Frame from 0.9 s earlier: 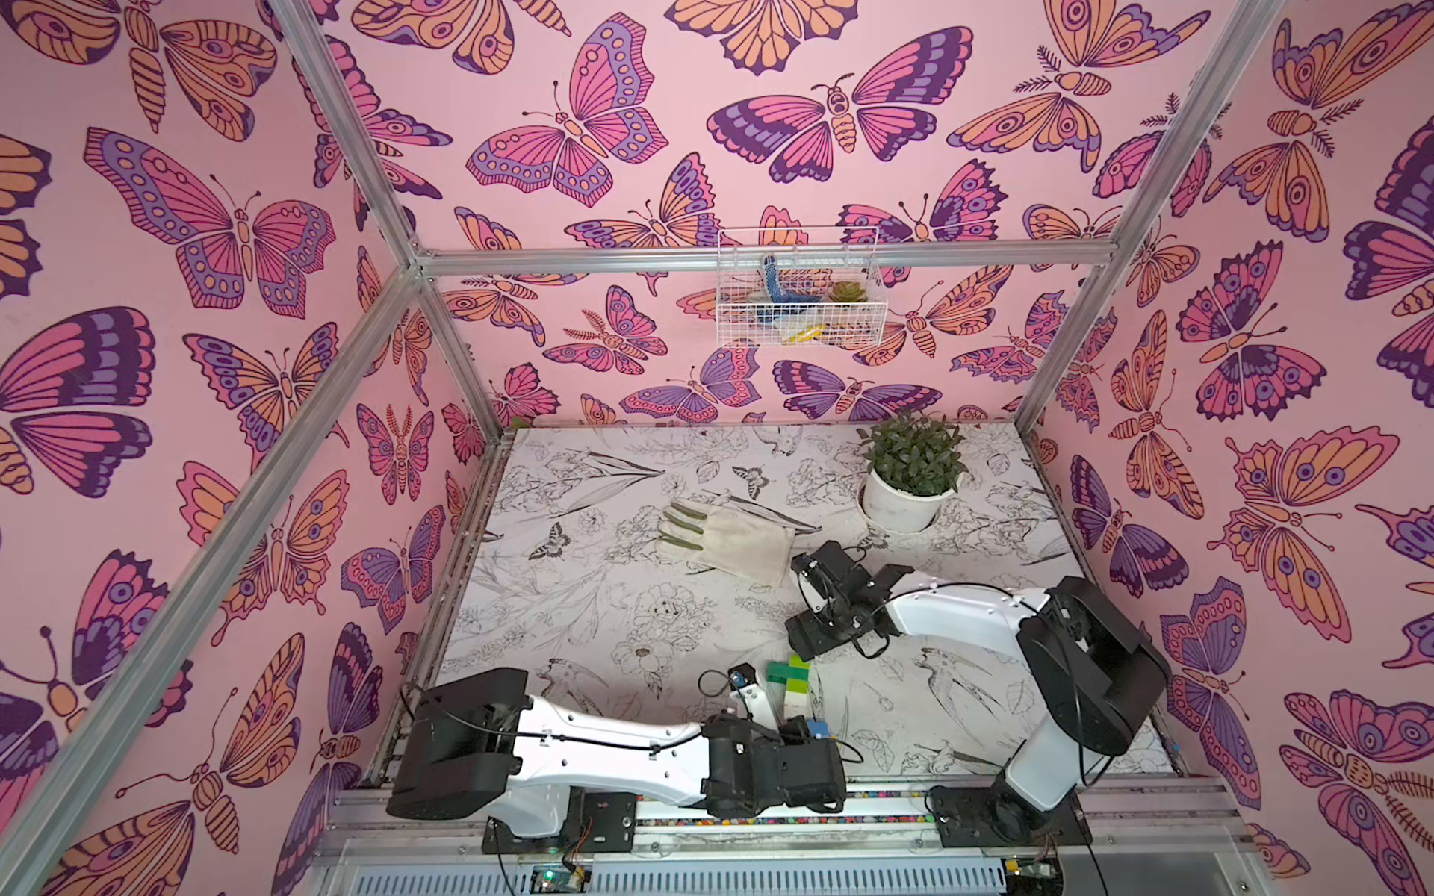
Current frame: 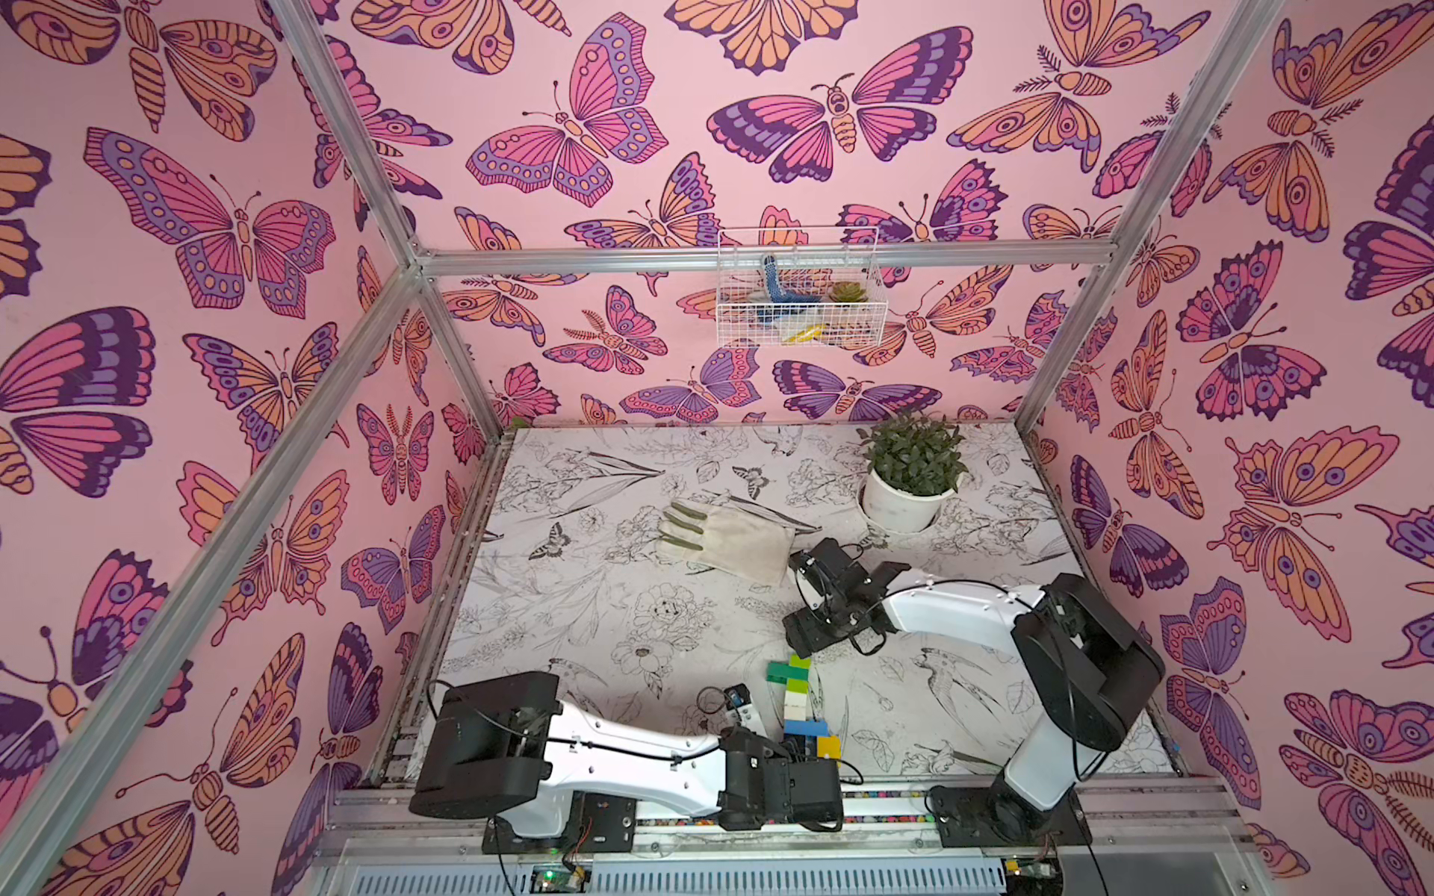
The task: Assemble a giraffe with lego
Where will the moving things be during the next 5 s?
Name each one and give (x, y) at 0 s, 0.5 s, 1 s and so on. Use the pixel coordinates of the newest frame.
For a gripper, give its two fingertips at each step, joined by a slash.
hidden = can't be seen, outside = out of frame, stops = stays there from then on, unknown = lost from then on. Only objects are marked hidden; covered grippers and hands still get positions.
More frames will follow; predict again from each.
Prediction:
robot's left gripper: (752, 778)/(792, 765) (753, 788)/(793, 775) (758, 786)/(797, 773) (761, 785)/(800, 772) (761, 784)/(800, 771) (764, 783)/(802, 769) (765, 784)/(803, 771) (765, 786)/(802, 772) (752, 792)/(789, 778) (735, 792)/(773, 780) (724, 788)/(764, 778)
robot's right gripper: (789, 640)/(830, 621) (788, 638)/(829, 620) (787, 637)/(827, 619) (787, 630)/(827, 611) (794, 633)/(835, 613) (794, 640)/(834, 618) (790, 642)/(829, 620) (788, 644)/(826, 621) (783, 648)/(818, 623) (778, 649)/(812, 623) (767, 647)/(800, 619)

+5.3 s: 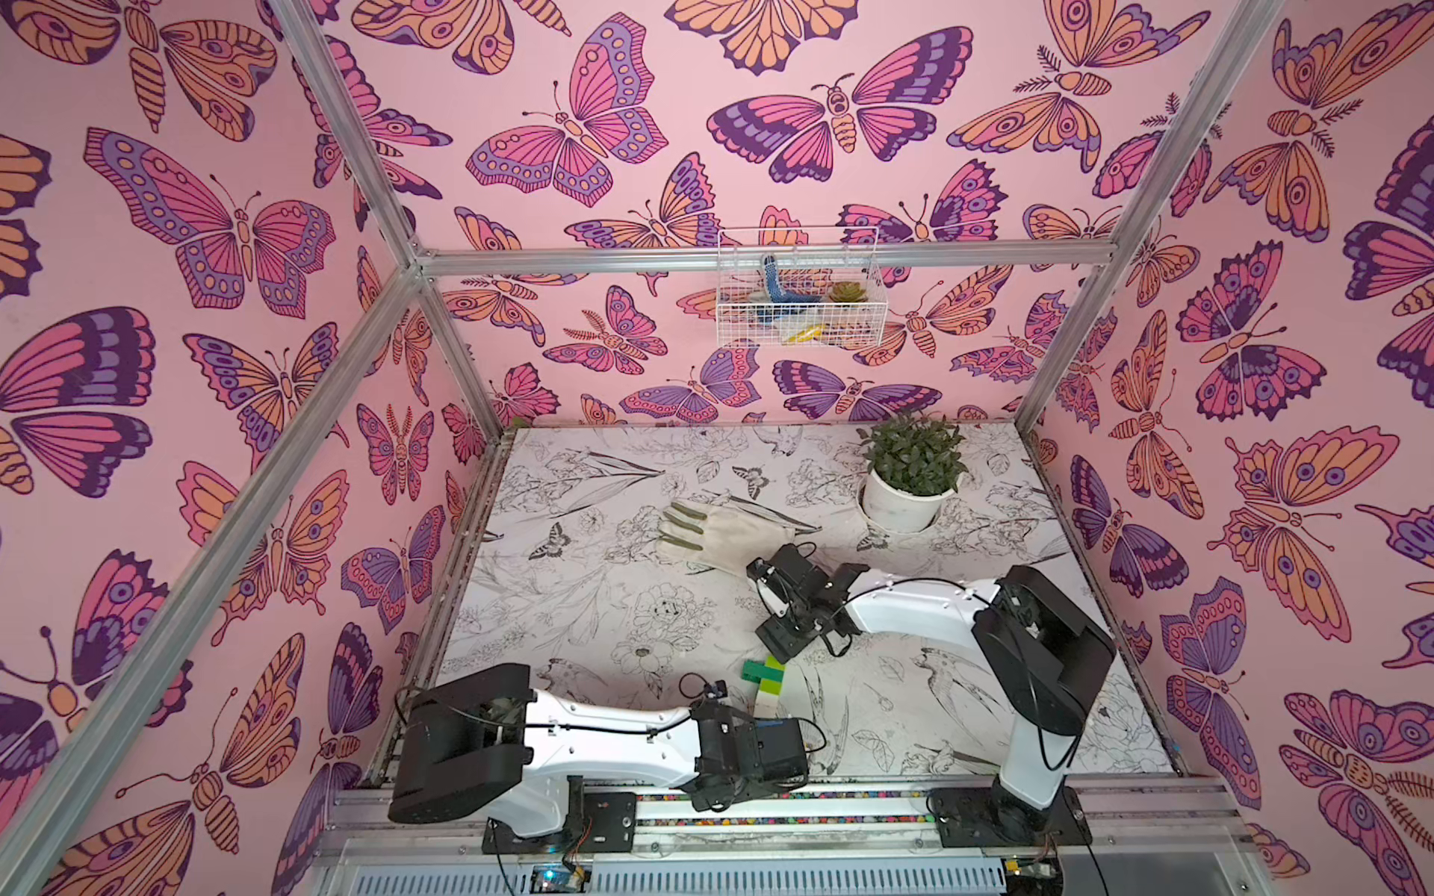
multicolored lego giraffe: (771, 715) (767, 715) (760, 710) (760, 708) (761, 695) (761, 680) stops
robot's left gripper: (717, 783)/(756, 774) (709, 775)/(749, 771) (698, 765)/(739, 761) (700, 766)/(741, 763) (717, 758)/(757, 755) (713, 731)/(765, 724) (588, 659)/(650, 630) (541, 600)/(602, 589) (561, 569)/(615, 566) (555, 551)/(609, 546) unknown
robot's right gripper: (767, 644)/(799, 616) (763, 641)/(794, 612) (759, 640)/(790, 610) (754, 639)/(784, 608) (744, 632)/(776, 599) (760, 609)/(802, 577) (914, 585)/(974, 581) (927, 569)/(981, 567) (921, 555)/(972, 552) (934, 541)/(987, 543) unknown

